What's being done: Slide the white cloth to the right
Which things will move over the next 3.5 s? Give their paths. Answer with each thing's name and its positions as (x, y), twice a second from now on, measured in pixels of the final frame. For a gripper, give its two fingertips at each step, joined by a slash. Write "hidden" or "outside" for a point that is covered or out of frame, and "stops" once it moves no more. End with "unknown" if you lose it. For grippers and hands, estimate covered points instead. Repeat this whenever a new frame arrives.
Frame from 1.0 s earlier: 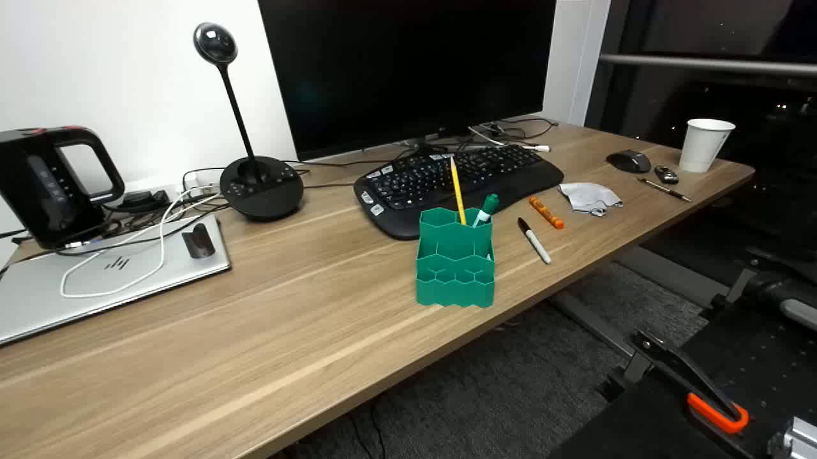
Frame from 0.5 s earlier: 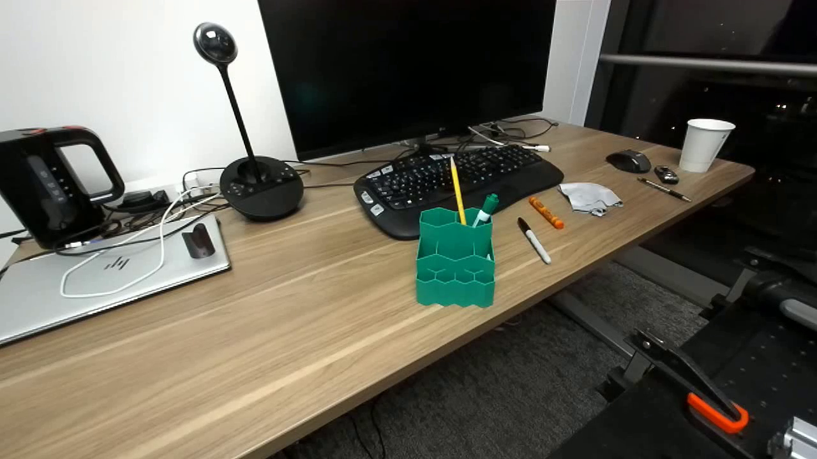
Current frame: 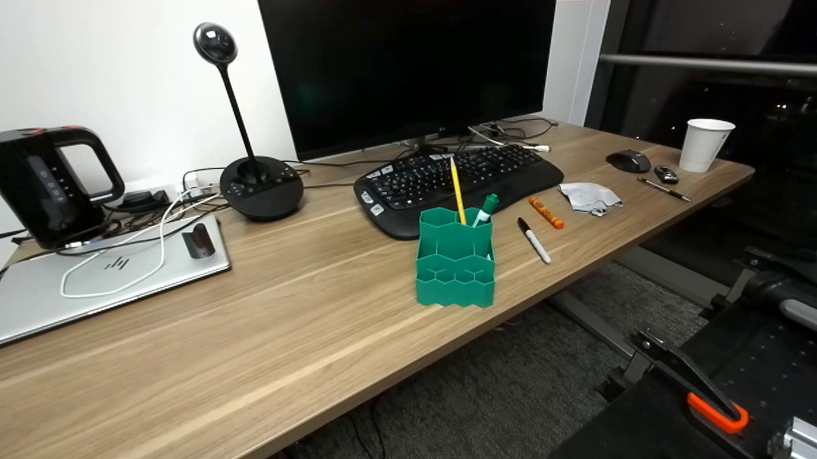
white cloth: (590, 198) (590, 198) (590, 198) (590, 198) (591, 198) (602, 199) (625, 202) (642, 204)
gripper: outside (728, 72)/(689, 78) (646, 141)/(609, 151) (608, 172)/(574, 183) (602, 192)/(569, 203) (617, 198)/(585, 211) (633, 197)/(602, 214) (664, 200)/(634, 220)

